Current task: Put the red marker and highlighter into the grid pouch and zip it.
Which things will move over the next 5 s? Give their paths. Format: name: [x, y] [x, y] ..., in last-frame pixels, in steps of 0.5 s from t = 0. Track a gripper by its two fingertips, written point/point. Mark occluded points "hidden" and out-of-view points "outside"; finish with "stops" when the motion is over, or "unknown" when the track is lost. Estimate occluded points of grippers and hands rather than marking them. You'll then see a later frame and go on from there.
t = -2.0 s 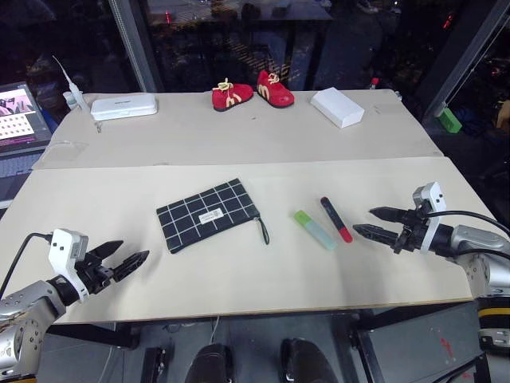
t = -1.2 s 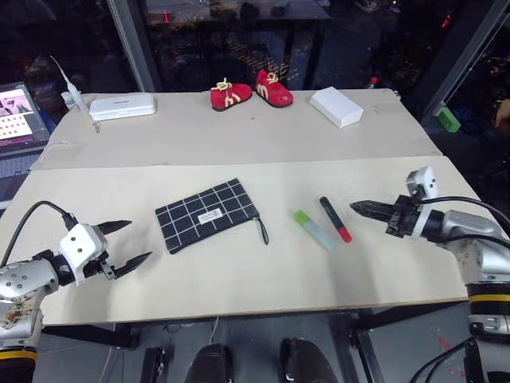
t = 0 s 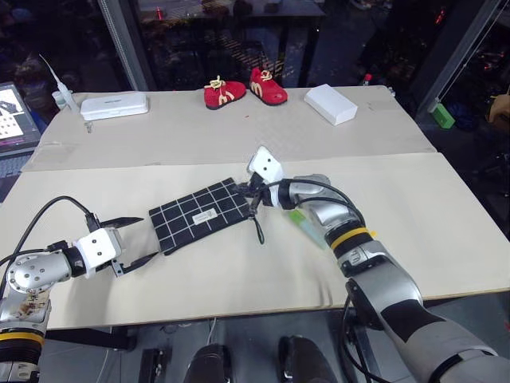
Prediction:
black grid pouch: [202, 216] [202, 216] [202, 216] [204, 215] [204, 214] [204, 211] [206, 207] [210, 205] [213, 204] stops
left gripper: [144, 219]/[159, 252] [145, 217]/[157, 251] [156, 216]/[164, 251] [165, 207]/[173, 242] [175, 209]/[185, 240] [183, 215]/[189, 232] [192, 221]/[191, 224] [196, 221]/[196, 224] [200, 221]/[199, 224] stops
right gripper: [235, 188]/[235, 191] [238, 210]/[238, 212] [239, 210]/[239, 212] [241, 211]/[241, 213] [241, 211]/[241, 213] [242, 211]/[242, 213] [249, 208]/[246, 213] [267, 203]/[256, 213] [274, 201]/[260, 213] [264, 210]/[256, 218] [255, 219]/[253, 223]

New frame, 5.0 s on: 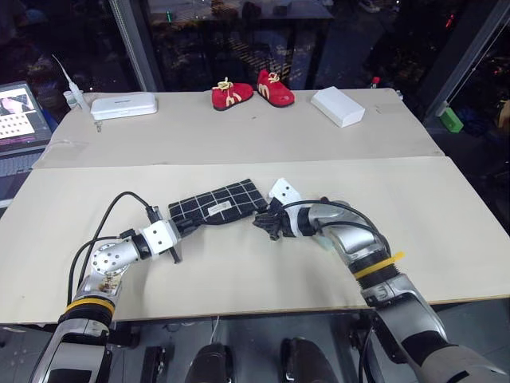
black grid pouch: [217, 205] [215, 199] [216, 199] [219, 202] [222, 203] [226, 205] [230, 207] [232, 207] [232, 207] [234, 205] [238, 203]
black marker with red cap: [336, 219] [336, 219] hidden [336, 219] [336, 219] [336, 219] [336, 219] [336, 219] [344, 215] [299, 205] [292, 214]
left gripper: [203, 220]/[202, 223] [205, 219]/[204, 223] [211, 218]/[210, 221] [213, 218]/[212, 221] [214, 219]/[213, 223] [215, 221]/[214, 225] [216, 223]/[215, 227] [218, 223]/[217, 227] [218, 223]/[217, 227] [219, 217]/[218, 221] [222, 217]/[221, 221]
right gripper: [255, 219]/[253, 223] [230, 228]/[229, 231] [236, 210]/[234, 213] [227, 220]/[226, 223] [252, 217]/[247, 222] [301, 207]/[288, 215] [349, 198]/[330, 209] [341, 206]/[323, 220] [339, 210]/[335, 214] [294, 202]/[293, 208] [288, 210]/[288, 217]

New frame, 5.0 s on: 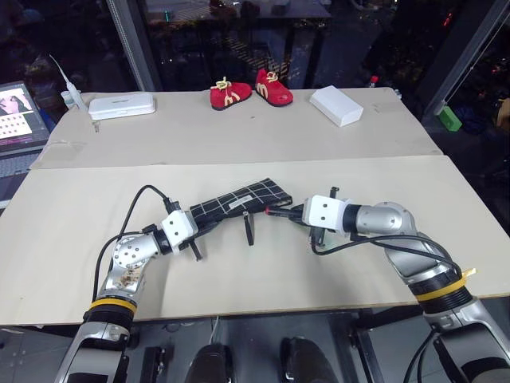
black marker with red cap: [292, 214] [292, 207] [275, 203] hidden hidden [257, 198] [259, 195] [261, 196] [261, 195] [264, 197] [265, 197]
green highlighter: [315, 230] [315, 230] [315, 230] hidden [315, 230] [317, 230] [315, 230] [315, 230] [322, 210] [305, 205] [291, 203]
left gripper: [222, 217]/[221, 221] [222, 219]/[221, 223] [219, 223]/[218, 226] [220, 224]/[219, 227] [222, 220]/[222, 224] [223, 211]/[223, 216] [225, 205]/[225, 210] [226, 205]/[226, 210] [226, 205]/[226, 210] [228, 206]/[228, 210] [230, 209]/[230, 214]
right gripper: [288, 210]/[288, 217] [288, 202]/[287, 209] [265, 202]/[265, 208] [239, 214]/[239, 221] [248, 207]/[246, 218] [284, 194]/[276, 213] [328, 209]/[315, 227] [324, 225]/[307, 238] [327, 210]/[318, 216] [310, 201]/[305, 213] [295, 197]/[293, 211]

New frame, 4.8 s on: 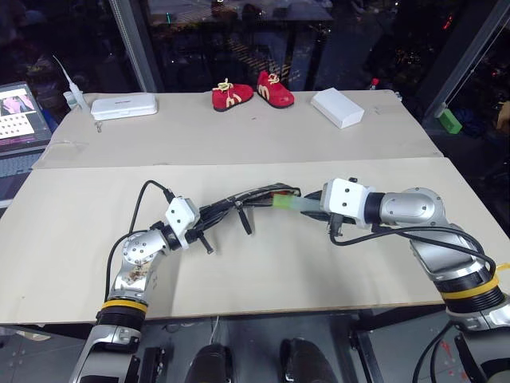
black grid pouch: [247, 201] [245, 203] [237, 208] [239, 208] [240, 207] [240, 205] [243, 203] [246, 202] [247, 201] [252, 204] [251, 204]
green highlighter: [297, 203] [281, 203] [246, 215] hidden hidden hidden hidden hidden hidden hidden hidden
left gripper: [229, 206]/[229, 211] [231, 215]/[231, 219] [228, 219]/[228, 223] [230, 219]/[230, 223] [230, 218]/[230, 222] [227, 213]/[227, 217] [227, 209]/[227, 214] [230, 208]/[230, 213] [231, 208]/[231, 212] [233, 211]/[233, 215] [233, 212]/[233, 216]
right gripper: [303, 197]/[300, 212] [284, 196]/[284, 210] [249, 207]/[249, 221] [249, 202]/[247, 217] [249, 199]/[244, 217] [275, 220]/[265, 239] [261, 223]/[247, 243] [237, 216]/[227, 232] [243, 214]/[240, 220] [307, 204]/[305, 207] [313, 204]/[312, 207]

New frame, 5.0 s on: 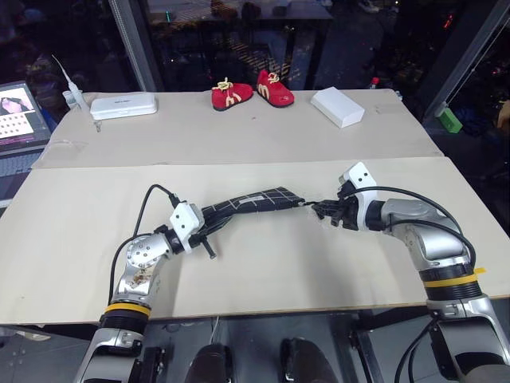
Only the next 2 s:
black grid pouch: [251, 204] [255, 207] [268, 217] [278, 225] [279, 226]
left gripper: [233, 212]/[233, 216] [237, 219]/[237, 223] [250, 214]/[257, 231] [245, 210]/[259, 234] [186, 208]/[206, 221]
right gripper: [313, 204]/[312, 207] [326, 212]/[314, 228] [338, 222]/[325, 239] [350, 229]/[337, 245] [359, 222]/[347, 235]

